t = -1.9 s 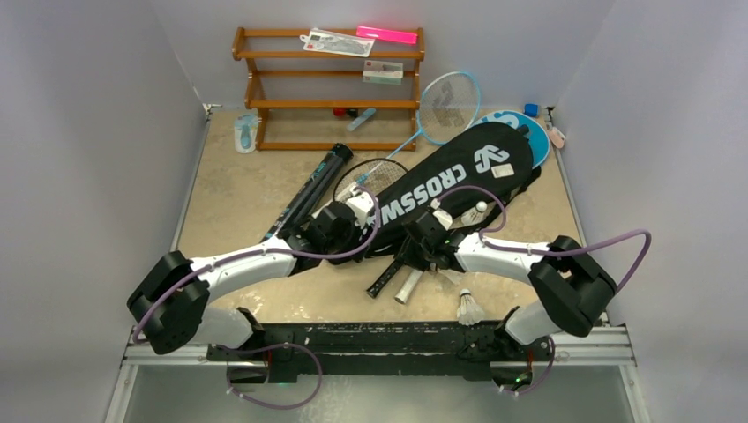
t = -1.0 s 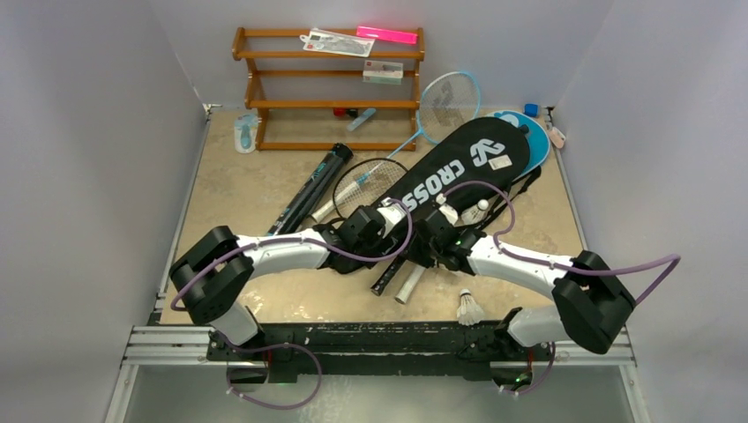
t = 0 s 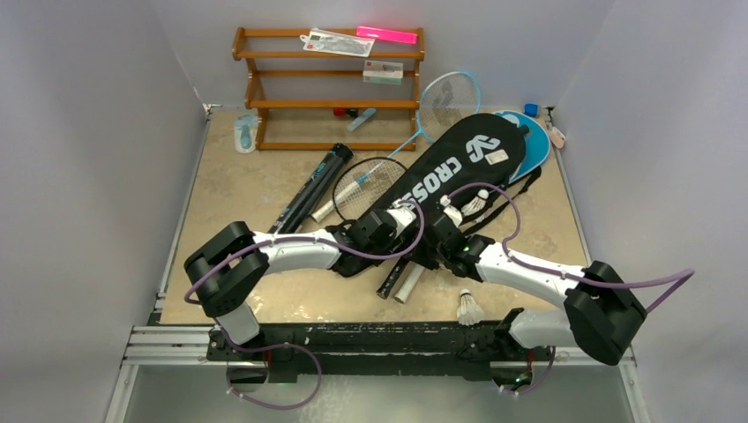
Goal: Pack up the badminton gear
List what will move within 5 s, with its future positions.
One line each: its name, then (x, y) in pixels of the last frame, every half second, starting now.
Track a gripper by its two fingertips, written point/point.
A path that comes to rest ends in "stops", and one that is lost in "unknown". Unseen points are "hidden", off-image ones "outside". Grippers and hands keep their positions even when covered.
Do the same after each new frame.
black Crossway racket bag: (444, 178) (439, 175) (437, 166) (432, 163) (427, 160) (425, 167) (425, 174) (427, 185) (427, 196) stops
robot's left gripper: (370, 236)/(382, 249) (375, 241)/(376, 242) (379, 239)/(381, 240) (366, 224)/(387, 244) (371, 218)/(381, 227) (386, 228)/(387, 229) (402, 241)/(403, 242) (403, 248)/(404, 249) (398, 255)/(399, 256) stops
robot's right gripper: (402, 253)/(410, 257) (403, 251)/(411, 254) (401, 238)/(409, 241) (398, 241)/(406, 243) (399, 240)/(406, 242) (397, 241)/(404, 243) (393, 245)/(401, 247) (396, 240)/(404, 242) (398, 238)/(404, 240) (400, 253)/(408, 255) (394, 263)/(402, 266)

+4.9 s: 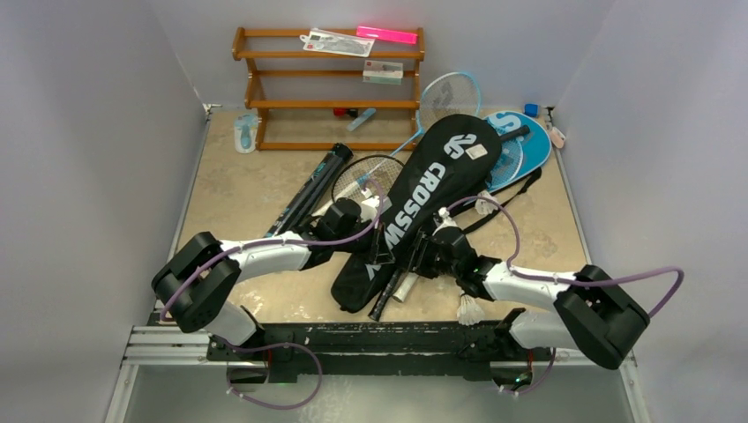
black Crossway racket bag: (427, 197) (425, 198) (423, 198) (424, 196) (425, 195) (423, 197) (421, 198) (422, 198) (422, 197) (436, 186) (464, 165)
robot's left gripper: (393, 258)/(394, 259) (392, 259)/(393, 260) (395, 263)/(396, 263) (403, 261)/(404, 261) (399, 257)/(400, 257) (387, 253)/(389, 254) (377, 261)/(378, 261) (382, 262)/(383, 263) (383, 261)/(384, 262) (372, 238)/(382, 243) (315, 209)/(352, 216)
robot's right gripper: (395, 262)/(404, 265) (394, 262)/(398, 264) (393, 259)/(398, 261) (391, 255)/(395, 257) (384, 250)/(389, 252) (386, 248)/(399, 253) (395, 242)/(413, 250) (396, 237)/(418, 251) (405, 235)/(408, 237) (406, 220)/(406, 220) (422, 166)/(422, 166)

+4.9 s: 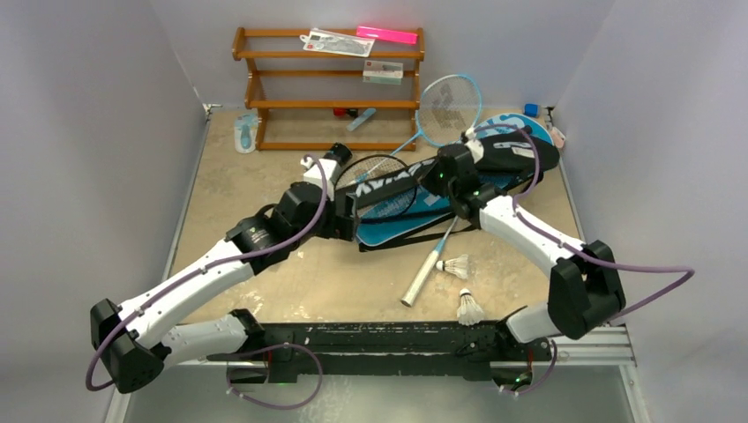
black Crossway racket bag: (462, 168) (480, 140) (488, 130) (481, 148) (477, 159) stops
black shuttlecock tube: (303, 200) (303, 200) (301, 201) (298, 203) (289, 206) (285, 214) (276, 222) (258, 222) (263, 219) (289, 206) (310, 235)
clear tube lid: hidden hidden (263, 256) (269, 262) (269, 266) (282, 275) (288, 284) (271, 289) (279, 286) (321, 169) (373, 209)
robot's left gripper: (322, 211)/(358, 220) (278, 193)/(317, 189) (274, 184)/(310, 183) (281, 202)/(314, 206) (281, 206)/(301, 210) (309, 183)/(317, 189) (273, 186)/(305, 192) (239, 216)/(269, 202) (255, 218)/(275, 210) (279, 179)/(302, 180) (321, 224)/(329, 247)
robot's right gripper: (419, 174)/(419, 174) (453, 120)/(453, 120) (452, 127)/(465, 138) (452, 123)/(472, 137) (436, 132)/(456, 142) (407, 153)/(425, 154) (405, 185)/(422, 184) (407, 184)/(424, 181) (408, 184)/(425, 179) (409, 190)/(425, 186) (411, 219)/(424, 214)

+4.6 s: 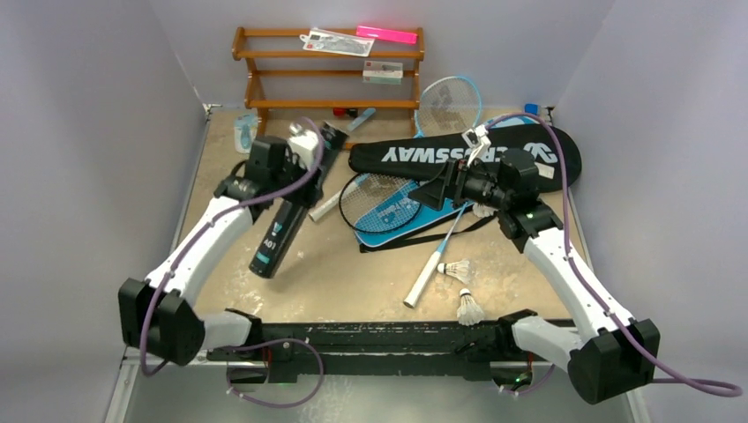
black shuttlecock tube: (298, 201) (314, 247) (318, 259) (319, 258) (320, 256) (325, 255) (323, 254) stops
clear tube lid: (335, 127) (386, 239) (390, 266) (391, 263) (393, 260) (400, 258) (399, 254) (407, 242) (408, 257) (408, 264) (408, 264)
robot's left gripper: (301, 185)/(322, 196) (328, 240)/(331, 264) (333, 254)/(332, 279) (332, 253)/(332, 277) (333, 250)/(333, 275) (341, 247)/(341, 271) (330, 247)/(332, 271) (326, 247)/(328, 271) (326, 244)/(329, 268) (329, 243)/(331, 267) (335, 238)/(337, 264)
robot's right gripper: (410, 193)/(426, 187) (408, 234)/(418, 229) (392, 262)/(396, 257) (388, 266)/(392, 264) (388, 261)/(388, 261) (398, 261)/(398, 261) (405, 259)/(405, 259) (408, 251)/(408, 251) (404, 255)/(417, 254) (398, 244)/(410, 239) (395, 247)/(401, 243)

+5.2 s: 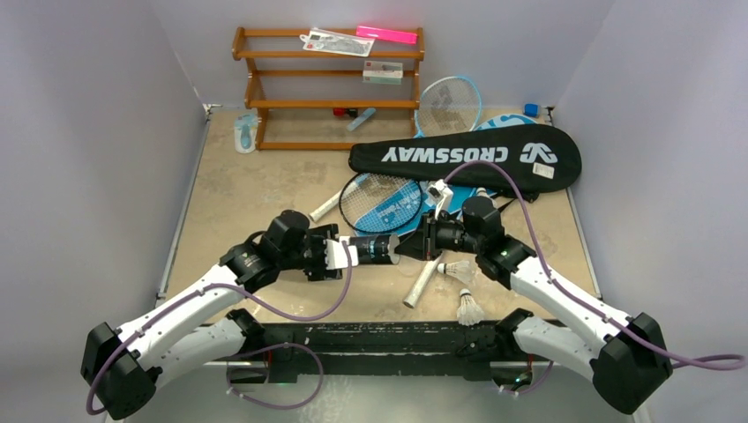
black shuttlecock tube: (320, 252) (317, 253) (315, 252) (313, 250) stops
white shuttlecock: (437, 192) (437, 192) (437, 192) (437, 192) (437, 192) (437, 192) (437, 192) (437, 191) (436, 186) (432, 194) (422, 224)
robot's left gripper: (336, 240)/(339, 266) (347, 236)/(349, 271) (358, 235)/(359, 270) (357, 240)/(357, 267) (350, 238)/(352, 264) (346, 232)/(351, 259) (345, 229)/(351, 256) (345, 229)/(350, 256) (345, 229)/(350, 256) (346, 230)/(351, 257) (352, 237)/(355, 265)
robot's right gripper: (395, 248)/(397, 247) (391, 247)/(391, 247) (388, 246)/(388, 246) (389, 249)/(393, 247) (426, 220)/(438, 222) (446, 201)/(461, 203) (442, 195)/(457, 197) (443, 184)/(454, 186) (441, 181)/(441, 181) (441, 188)/(441, 188) (428, 218)/(428, 218)

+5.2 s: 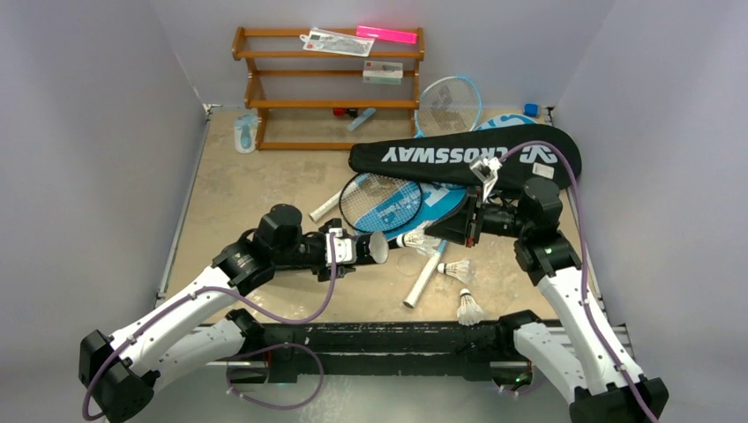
white shuttlecock: (416, 240) (394, 249) (385, 247) (377, 243) (373, 243) (372, 245) (370, 246) (369, 244) stops
robot's right gripper: (425, 228)/(425, 228) (398, 241)/(398, 241) (381, 237)/(381, 236) (371, 246)/(376, 237) (378, 243)/(388, 232) (374, 245)/(387, 233) (386, 239)/(403, 227) (440, 225)/(465, 229) (453, 252)/(476, 262) (449, 264)/(462, 270) (459, 252)/(459, 252)

